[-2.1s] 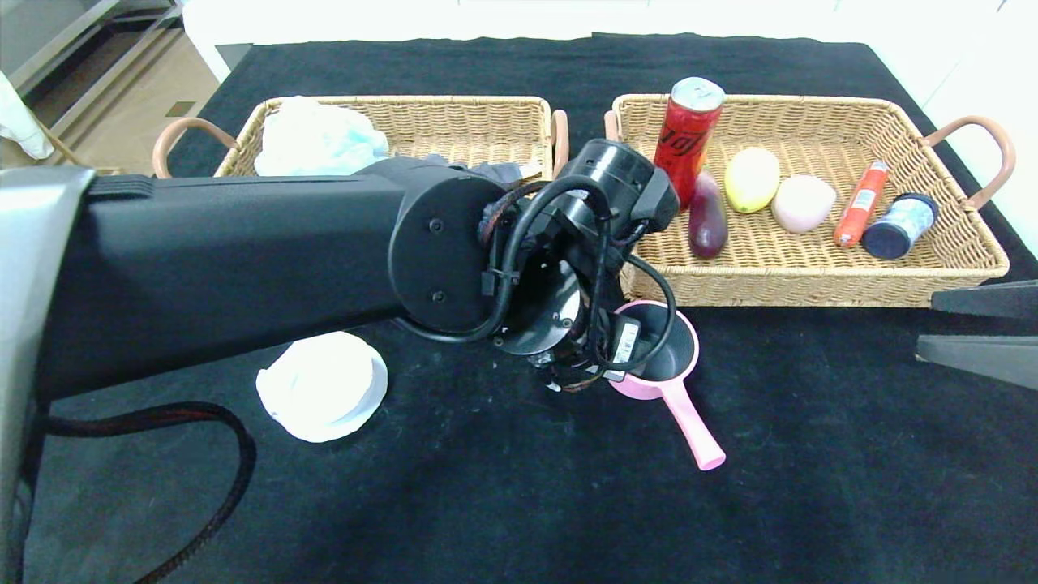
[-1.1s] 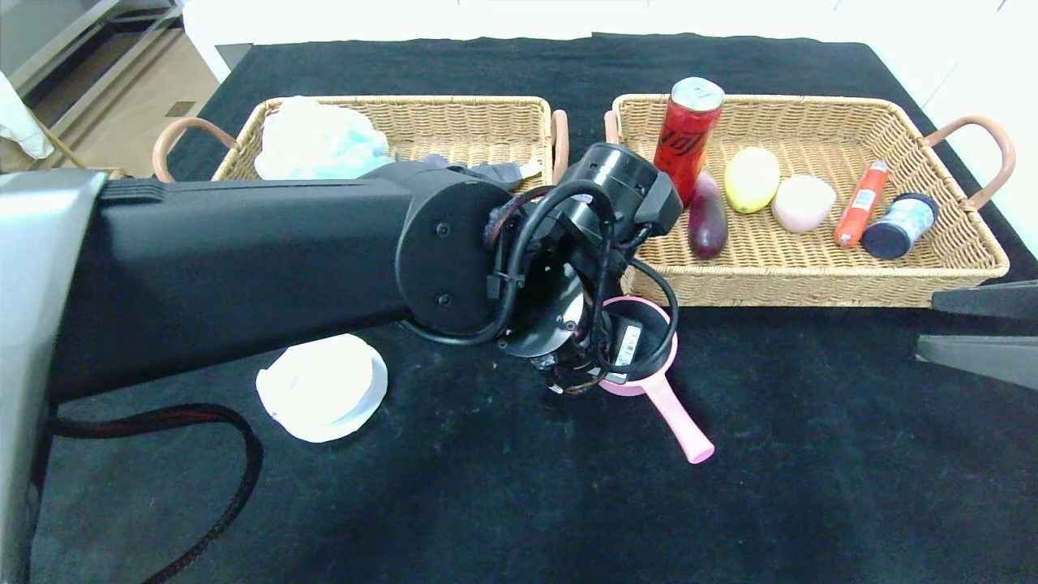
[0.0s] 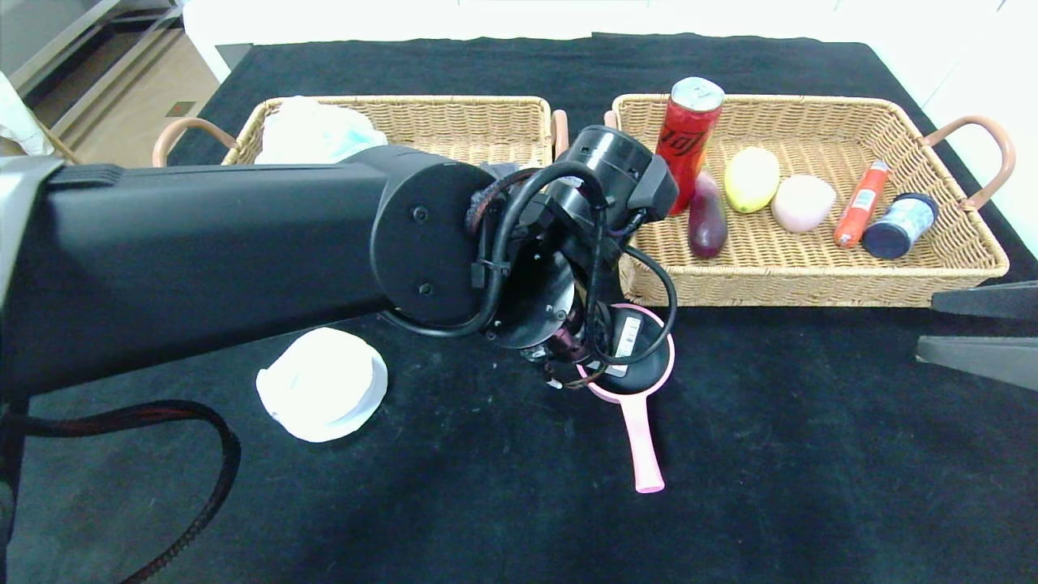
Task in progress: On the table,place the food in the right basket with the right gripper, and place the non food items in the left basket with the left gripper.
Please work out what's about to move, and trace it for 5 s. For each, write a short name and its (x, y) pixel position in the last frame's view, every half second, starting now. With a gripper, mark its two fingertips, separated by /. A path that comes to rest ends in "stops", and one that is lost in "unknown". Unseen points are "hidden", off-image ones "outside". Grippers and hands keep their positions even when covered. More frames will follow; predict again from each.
pink saucepan: (628, 370) (658, 362) (665, 333) (594, 251) (490, 156) (428, 129) (401, 137) (389, 170) (380, 195) stops
left gripper: (610, 349)/(594, 342) (631, 332)/(615, 326) (633, 297)/(616, 290) (560, 217)/(544, 211) (461, 127)/(446, 120) (396, 107)/(381, 101) (370, 117)/(355, 109) (373, 127)/(336, 114) (390, 136)/(329, 114) (372, 157)/(309, 132) (344, 195)/(277, 164)

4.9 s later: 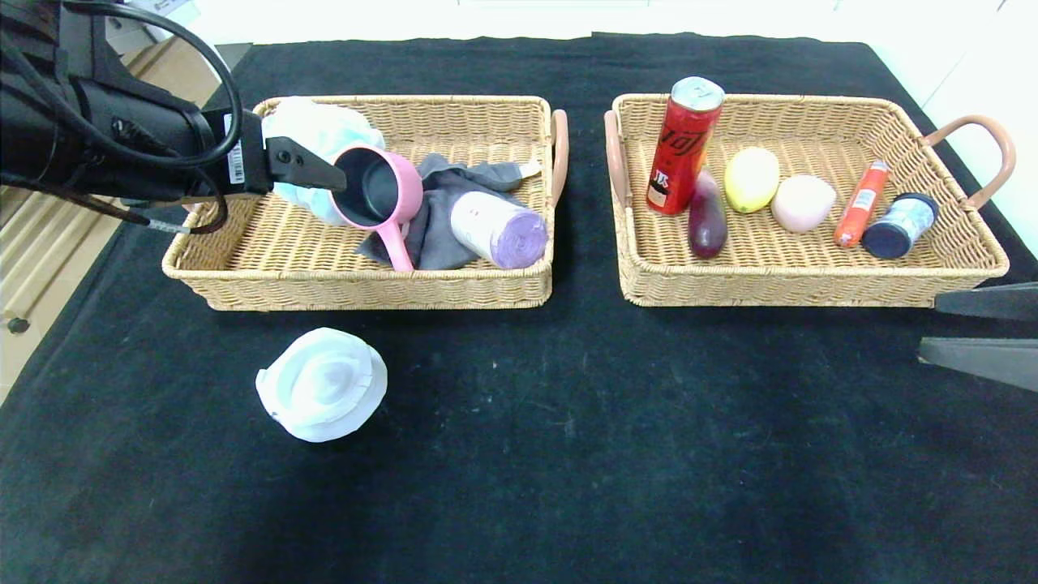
white round lidded dish: (323, 384) (323, 384) (323, 384) (323, 384) (321, 384) (317, 384) (319, 387) (336, 394) (345, 397) (345, 395) (341, 387)
left gripper: (347, 178)/(284, 149) (351, 284)/(270, 242) (384, 349)/(289, 304) (412, 388)/(303, 341) (428, 408)/(310, 359) (436, 414)/(315, 365) (433, 417)/(322, 373) (402, 412)/(335, 383) (381, 406)/(345, 389) (379, 403)/(347, 387) (376, 395)/(344, 379)

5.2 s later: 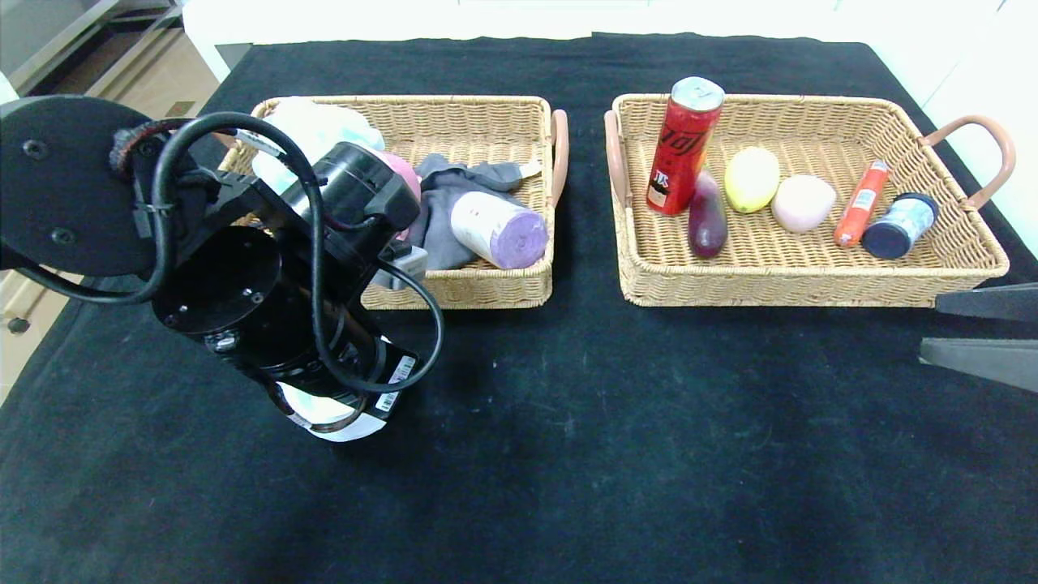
white round lidded dish: (339, 383) (335, 335) (342, 253) (376, 158) (410, 78) (447, 95) (467, 136) (498, 162) stops
left gripper: (375, 391)/(342, 375) (372, 343)/(338, 327) (379, 260)/(345, 243) (413, 169)/(381, 155) (445, 93)/(416, 80) (476, 106)/(449, 93) (488, 133)/(459, 120) (516, 131)/(448, 108) (491, 176)/(417, 146) (462, 223)/(384, 187) (424, 277)/(338, 232)

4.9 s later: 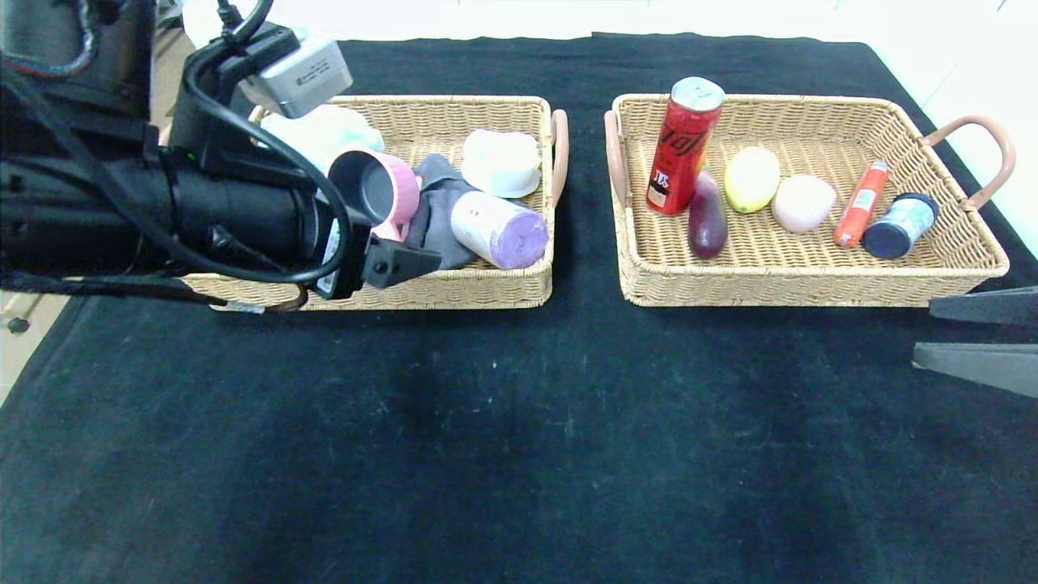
left gripper: (441, 258)/(360, 217) (376, 329)/(277, 272) (272, 414)/(167, 346) (105, 530)/(0, 446) outside outside outside outside outside outside outside
right gripper: (929, 305)/(913, 355) (961, 314)/(934, 352) (1030, 324)/(988, 376) outside outside outside outside outside outside outside outside

